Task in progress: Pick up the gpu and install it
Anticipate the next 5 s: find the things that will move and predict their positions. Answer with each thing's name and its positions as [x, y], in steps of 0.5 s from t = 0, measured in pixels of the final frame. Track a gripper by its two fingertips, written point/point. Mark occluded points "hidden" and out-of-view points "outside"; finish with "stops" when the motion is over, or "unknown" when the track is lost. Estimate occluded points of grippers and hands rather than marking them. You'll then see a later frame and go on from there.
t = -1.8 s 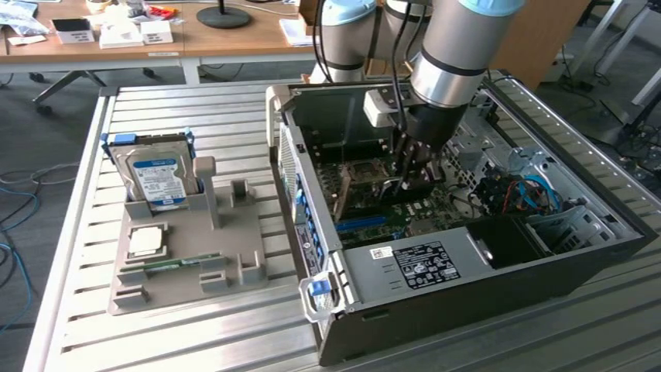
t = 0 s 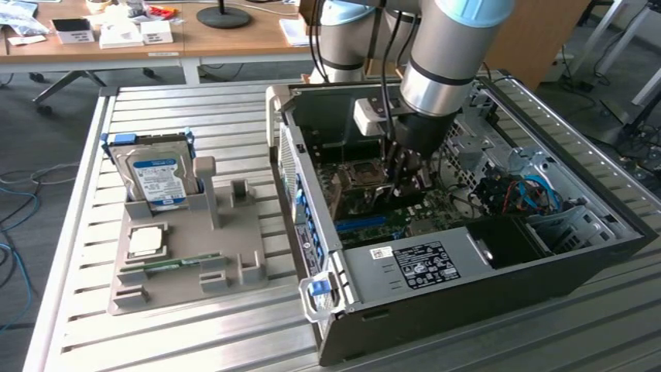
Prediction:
gripper: [389, 191]/[393, 200] [387, 192]/[392, 200] [387, 194]/[391, 202] [386, 195]/[390, 203] [384, 196]/[388, 204] [383, 196]/[387, 204] [382, 196]/[386, 205] [380, 198]/[384, 207] stops

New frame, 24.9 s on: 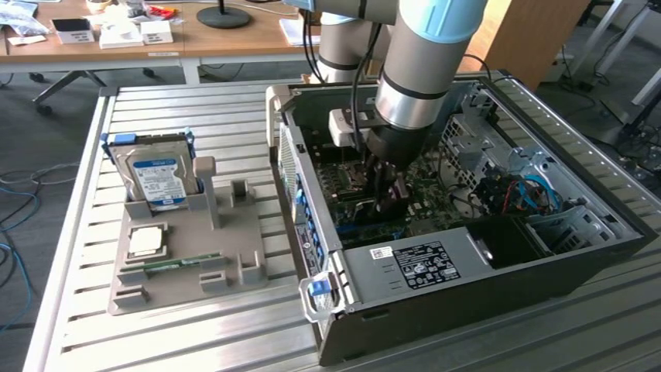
gripper: [370, 197]/[376, 214] [368, 192]/[378, 217] [368, 191]/[378, 217] [369, 187]/[380, 213] [371, 181]/[381, 208] [372, 176]/[383, 202] [373, 171]/[384, 198] [374, 168]/[385, 195] [375, 165]/[386, 192] [376, 162]/[387, 189] [376, 160]/[388, 187]

